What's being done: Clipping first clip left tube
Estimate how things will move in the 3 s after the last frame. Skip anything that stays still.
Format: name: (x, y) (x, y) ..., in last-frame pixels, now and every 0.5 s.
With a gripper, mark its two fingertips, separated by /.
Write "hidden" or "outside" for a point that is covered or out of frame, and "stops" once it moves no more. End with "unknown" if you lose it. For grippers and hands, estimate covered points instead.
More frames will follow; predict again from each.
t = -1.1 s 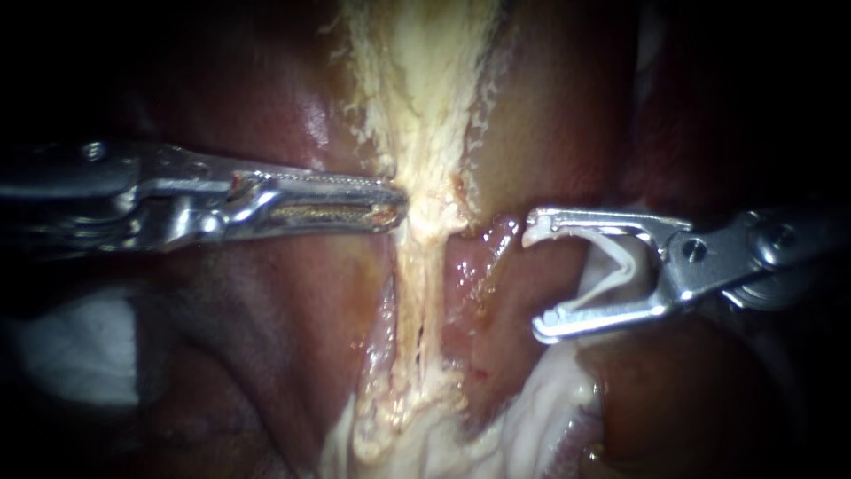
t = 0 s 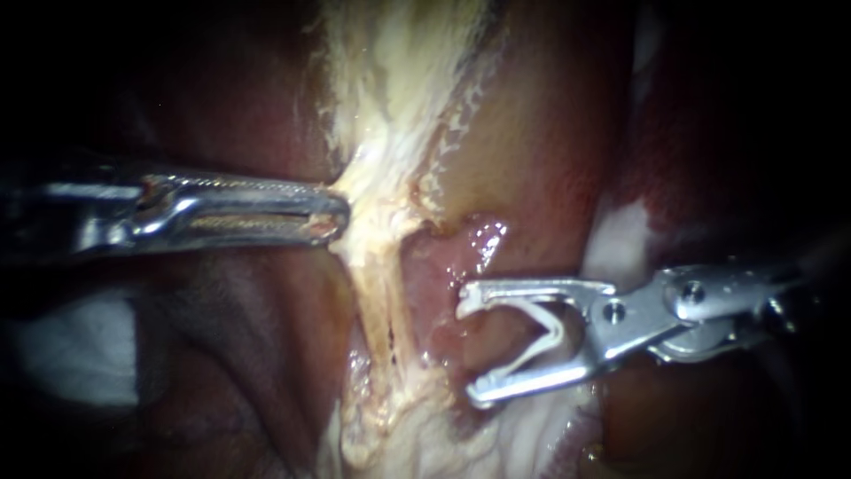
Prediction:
white surgical clip: (520, 338) (453, 367) (429, 370) (416, 373) (400, 389) (381, 402) (363, 414)
left gripper: (348, 209)/(344, 224) (337, 214)/(333, 229) (339, 223)/(335, 237) (344, 232)/(340, 246) stops
right gripper: (464, 290)/(472, 397) (401, 325)/(410, 420) (380, 329)/(386, 422) (370, 332)/(373, 423) (356, 350)/(355, 440) (333, 367)/(340, 452) (307, 383)/(327, 463)

